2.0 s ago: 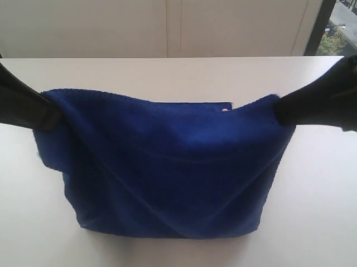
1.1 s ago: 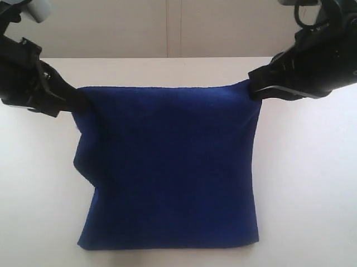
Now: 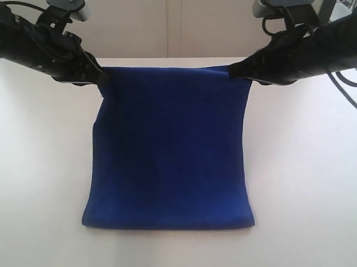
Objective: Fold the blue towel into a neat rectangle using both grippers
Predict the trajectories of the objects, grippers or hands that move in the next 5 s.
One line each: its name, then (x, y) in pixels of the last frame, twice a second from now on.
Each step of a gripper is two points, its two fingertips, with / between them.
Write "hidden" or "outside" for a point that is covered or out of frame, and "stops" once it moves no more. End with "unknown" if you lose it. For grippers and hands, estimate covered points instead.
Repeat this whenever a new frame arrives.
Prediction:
blue towel: (170, 150) (172, 153) (171, 150) (172, 143) (171, 152) (171, 156) (171, 155) (171, 152) (173, 147) stops
robot's left gripper: (104, 77)/(107, 78) (111, 88)/(114, 89) (115, 78)/(118, 79) (119, 76)/(121, 77) (120, 99)/(122, 99) (121, 99)/(123, 100) (122, 100)/(124, 100) (123, 95)/(125, 96) (127, 93)/(129, 94) (129, 80)/(131, 80) (131, 89)/(133, 89)
robot's right gripper: (246, 74)/(246, 74) (244, 79)/(245, 79) (241, 77)/(241, 77) (235, 65)/(236, 65) (233, 89)/(233, 89) (233, 93)/(233, 93) (230, 89)/(231, 89) (233, 85)/(233, 85) (236, 91)/(236, 91) (237, 79)/(237, 79) (237, 90)/(237, 90)

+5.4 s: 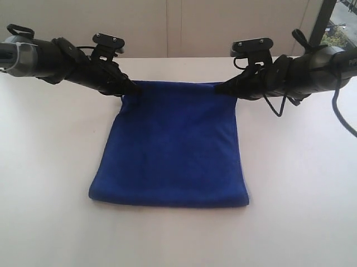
blue towel: (174, 147) (174, 150) (174, 152) (174, 152) (174, 152) (173, 152) (168, 150) (169, 151) (171, 153) (167, 152) (167, 152)
robot's left gripper: (128, 88)/(134, 90) (116, 72)/(133, 83) (137, 88)/(138, 89) (139, 98)/(140, 98) (138, 115)/(140, 115) (131, 124)/(133, 124) (126, 125)/(127, 125) (126, 125)/(127, 125) (126, 125)/(127, 125) (127, 123)/(129, 123) (117, 97)/(118, 98)
robot's right gripper: (237, 89)/(237, 89) (239, 88)/(240, 88) (229, 96)/(246, 95) (236, 100)/(237, 100) (222, 123)/(223, 123) (222, 127)/(222, 127) (223, 117)/(223, 117) (223, 134)/(223, 134) (237, 140)/(237, 140) (235, 120)/(240, 121) (236, 118)/(237, 119)

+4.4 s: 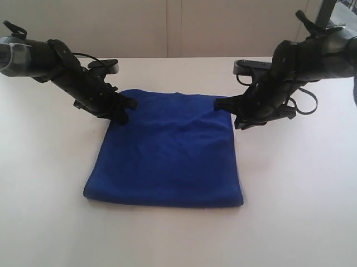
robot's left gripper: (126, 124)/(128, 124) (123, 104)/(125, 104) (107, 136)/(108, 137) (101, 178)/(102, 179) (101, 191)/(102, 192) (104, 200)/(105, 201) (104, 179)/(106, 179) (93, 202)/(93, 204) (98, 201)/(92, 223) (103, 202)/(98, 224) (103, 207)/(102, 210)
robot's right gripper: (235, 127)/(240, 127) (234, 123)/(238, 123) (218, 138)/(218, 138) (225, 189)/(225, 189) (233, 197)/(233, 197) (237, 196)/(237, 196) (236, 166)/(236, 166) (239, 182)/(239, 182) (239, 211)/(239, 188) (240, 217)/(240, 196) (239, 208)/(239, 202)

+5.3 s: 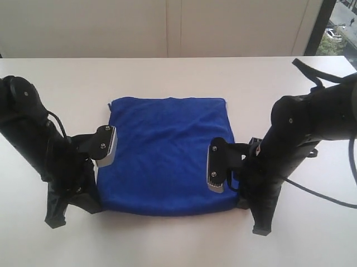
blue towel: (168, 158) (162, 159) (161, 148) (163, 138) (164, 132) (164, 129) stops
robot's left gripper: (99, 209)/(99, 212) (89, 221)/(89, 224) (103, 147)/(105, 150) (106, 108)/(108, 110) (106, 101)/(108, 103) (105, 100)/(108, 102) (104, 101)/(109, 105) (98, 96)/(115, 110) (107, 102)/(112, 104) (109, 105)/(111, 105) (110, 134)/(111, 134)
robot's right gripper: (240, 207)/(240, 201) (243, 191)/(243, 185) (226, 149)/(227, 144) (214, 119)/(217, 114) (217, 103)/(220, 99) (216, 102)/(219, 98) (213, 104)/(222, 95) (211, 107)/(225, 92) (217, 100)/(217, 100) (219, 103)/(220, 103) (217, 123)/(217, 123)

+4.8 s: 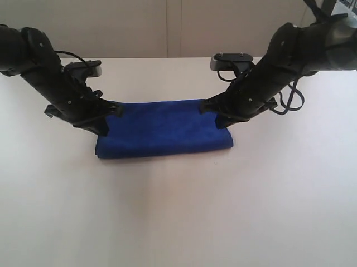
robot's left gripper: (107, 133)/(109, 133) (111, 142)/(113, 142) (109, 143)/(111, 143) (108, 142)/(110, 142) (66, 119)/(68, 118) (19, 134)/(21, 133) outside stops
robot's right gripper: (217, 126)/(217, 126) (217, 137)/(217, 137) (217, 147)/(217, 147) (216, 140)/(216, 140) (252, 113)/(253, 113) (289, 117)/(289, 117) (341, 96)/(341, 96) outside outside outside outside

